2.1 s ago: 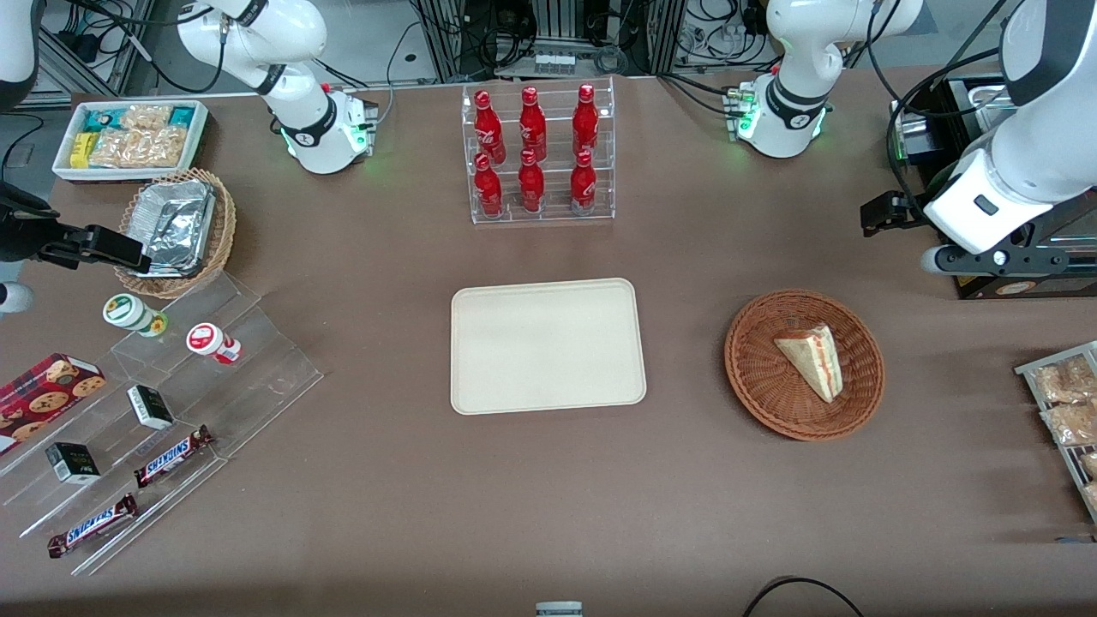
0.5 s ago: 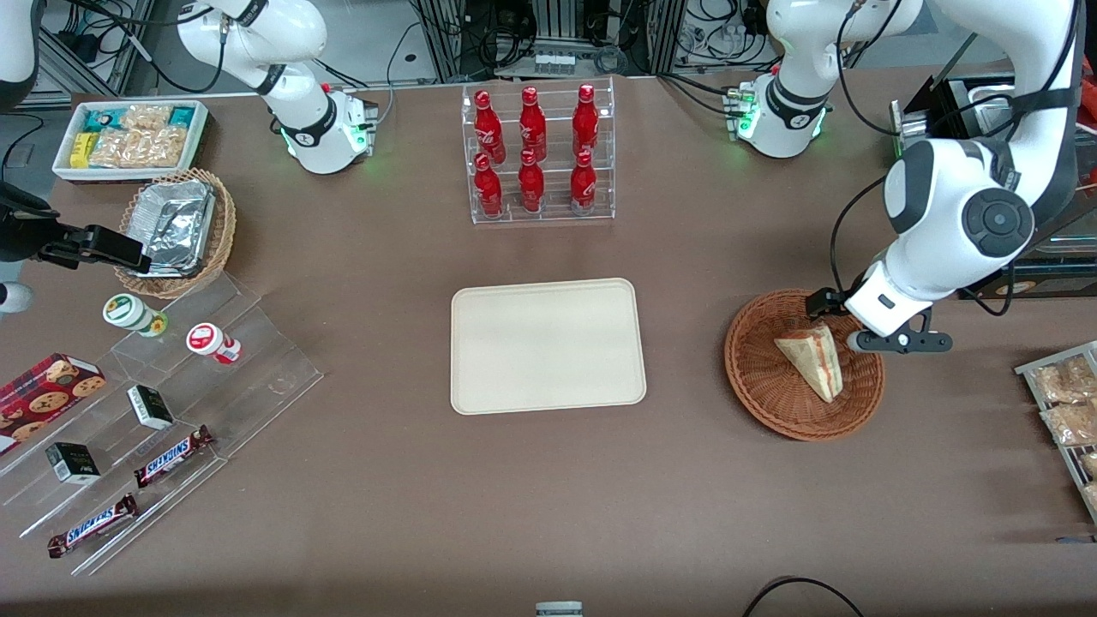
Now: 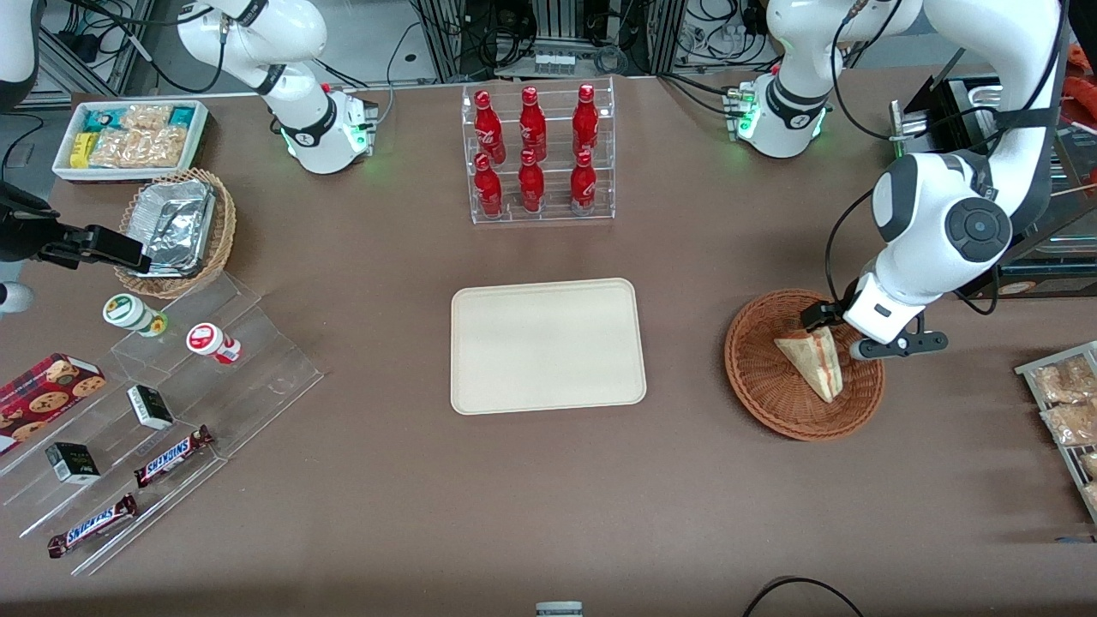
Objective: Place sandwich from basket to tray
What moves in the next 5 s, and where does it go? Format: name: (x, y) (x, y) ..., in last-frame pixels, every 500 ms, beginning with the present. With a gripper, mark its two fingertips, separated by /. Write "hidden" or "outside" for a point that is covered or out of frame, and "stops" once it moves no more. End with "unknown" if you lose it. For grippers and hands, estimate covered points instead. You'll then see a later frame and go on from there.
wrapped triangular sandwich: (812, 360) (812, 360) (812, 360) (812, 360) (812, 360) (813, 359) (806, 357) (774, 353) (686, 355) (594, 352) (571, 350)
gripper: (810, 328)/(860, 322) (811, 345)/(852, 323) (806, 354)/(841, 327) (805, 357)/(838, 330) (804, 360)/(836, 332) (807, 354)/(824, 339) (814, 349)/(822, 341) (777, 342)/(785, 337) (687, 330)/(695, 327) (588, 330)/(596, 328) (548, 326)/(556, 324)

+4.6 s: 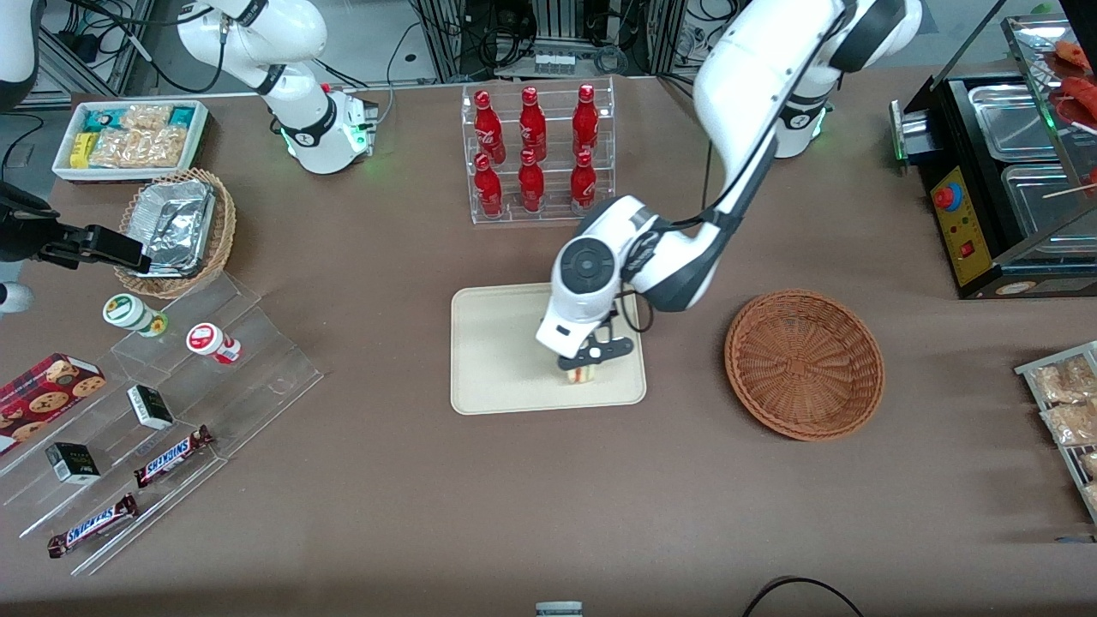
gripper: (576, 330)/(584, 328) (547, 327)/(555, 325) (554, 334)/(562, 332) (553, 334)/(560, 331) (541, 337)/(570, 327) (529, 340)/(574, 325) (546, 330)/(595, 311) (629, 343)/(680, 321) (654, 340)/(707, 321) (700, 337)/(756, 318) (782, 296)/(843, 289)

